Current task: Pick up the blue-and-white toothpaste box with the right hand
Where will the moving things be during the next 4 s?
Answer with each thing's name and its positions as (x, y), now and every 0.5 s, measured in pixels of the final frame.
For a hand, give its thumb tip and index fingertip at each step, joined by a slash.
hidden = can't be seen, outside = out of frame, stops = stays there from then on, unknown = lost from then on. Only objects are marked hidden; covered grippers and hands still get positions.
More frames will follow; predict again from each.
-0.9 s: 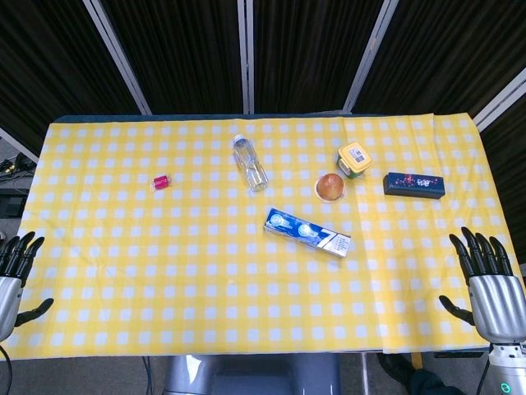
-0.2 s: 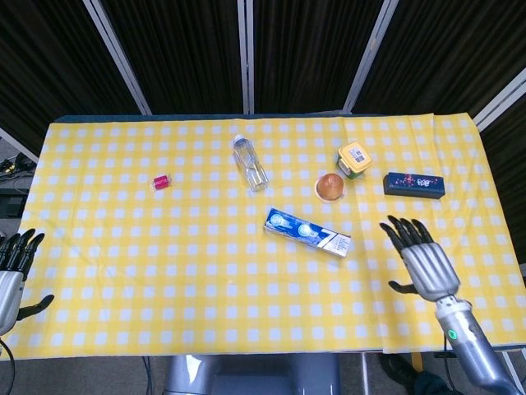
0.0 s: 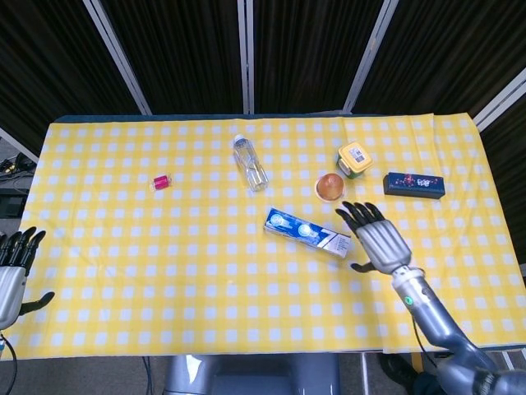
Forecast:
blue-and-white toothpaste box: (307, 233) (307, 233) (307, 233) (307, 235) (297, 225) (287, 206) (287, 188) (290, 167) (322, 219)
toothpaste tube: hidden hidden hidden hidden hidden hidden (307, 230) (293, 230) (290, 233)
right robot hand: (352, 265)/(336, 210) (298, 258)/(284, 207) (298, 250)/(284, 204) (300, 247)/(289, 210) (291, 236)/(282, 202) (281, 217)/(280, 180) (284, 201)/(292, 164) (292, 186)/(298, 148) (325, 231)/(307, 203)

